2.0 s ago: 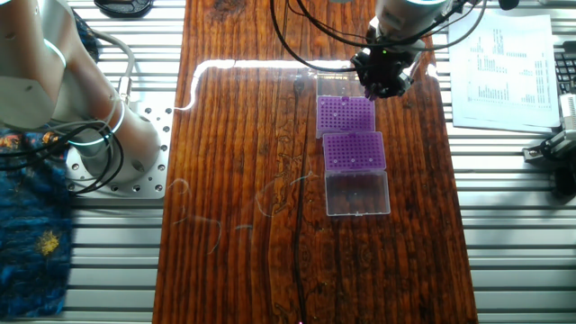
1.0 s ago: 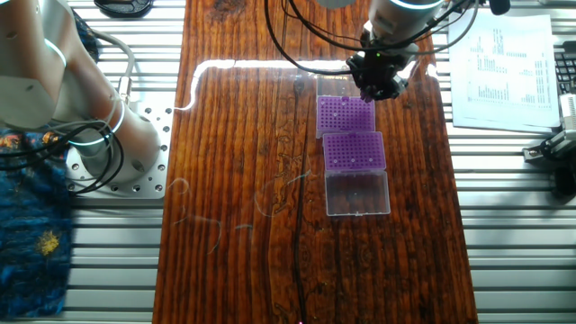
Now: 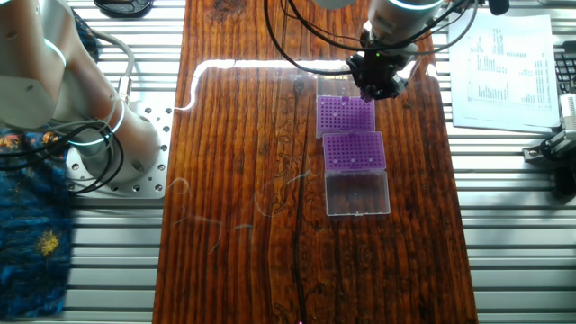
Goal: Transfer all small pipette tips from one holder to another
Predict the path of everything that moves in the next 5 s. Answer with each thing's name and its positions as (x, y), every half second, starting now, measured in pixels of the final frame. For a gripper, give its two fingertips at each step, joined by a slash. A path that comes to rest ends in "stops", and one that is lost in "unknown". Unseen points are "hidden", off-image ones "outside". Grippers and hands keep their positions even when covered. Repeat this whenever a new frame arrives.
gripper: (366, 99)/(367, 100) (367, 98)/(368, 99) (367, 99)/(368, 100) (366, 101)/(367, 102) (364, 100)/(371, 105) (371, 118)/(379, 122) (369, 142)/(377, 147) (368, 152)/(376, 157) stops

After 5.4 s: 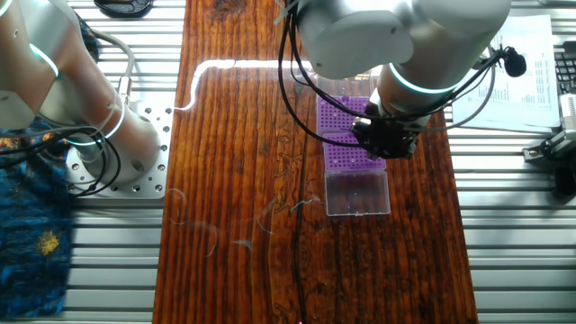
small clear pipette tip: (371, 159) (371, 159) (371, 159) (371, 159) (371, 159) (371, 159) (371, 159) (372, 158) (374, 155) (375, 151) (376, 138)
gripper: (370, 156)/(375, 158) (372, 157)/(374, 158) (376, 161)/(383, 164) (374, 160)/(382, 165) (373, 158)/(381, 163) (367, 159)/(376, 163) (368, 159)/(376, 163) (371, 160)/(373, 161) (372, 160)/(374, 161) (375, 154)/(376, 154) (375, 137)/(377, 138)

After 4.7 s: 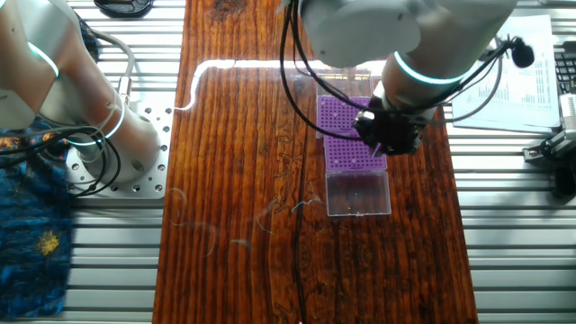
small clear pipette tip: (376, 149) (375, 131) (374, 112) (374, 103) (377, 105) (374, 104) (371, 105) (369, 106) stops
gripper: (375, 151)/(377, 151) (375, 128)/(376, 129) (372, 110)/(374, 111) (374, 107)/(375, 107) (375, 110)/(376, 110) (372, 108)/(374, 109) (370, 109)/(371, 110) (367, 110)/(368, 111) stops

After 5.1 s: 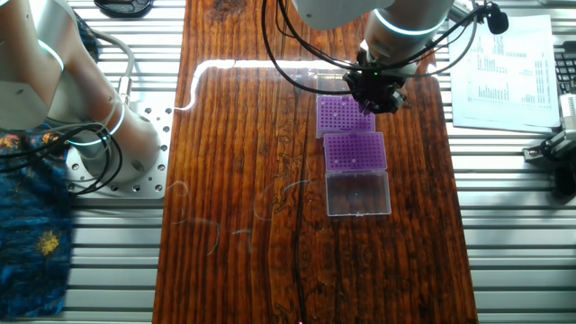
gripper: (365, 111)/(366, 112) (366, 111)/(367, 112) (366, 111)/(367, 112) (366, 112)/(367, 113) (366, 112)/(367, 113) (367, 121)/(375, 126) (373, 144)/(381, 149) (366, 156)/(374, 161) (353, 159)/(362, 164) stops

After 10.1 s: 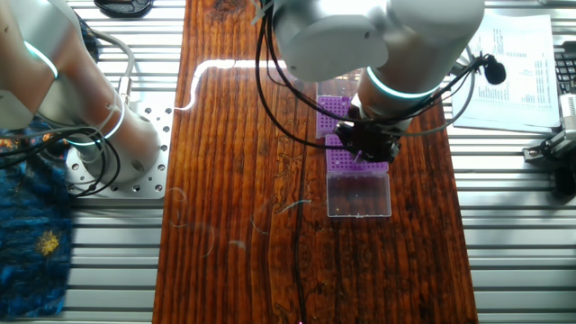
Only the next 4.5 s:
small clear pipette tip: (357, 157) (359, 149) (364, 127) (374, 114) (374, 114) (370, 116) (366, 118) (363, 119) stops
gripper: (357, 158)/(358, 159) (359, 148)/(360, 149) (363, 128)/(364, 128) (376, 112)/(377, 113) (373, 118)/(374, 119) (367, 121)/(368, 122) (365, 120)/(366, 121) (363, 122)/(364, 123) stops

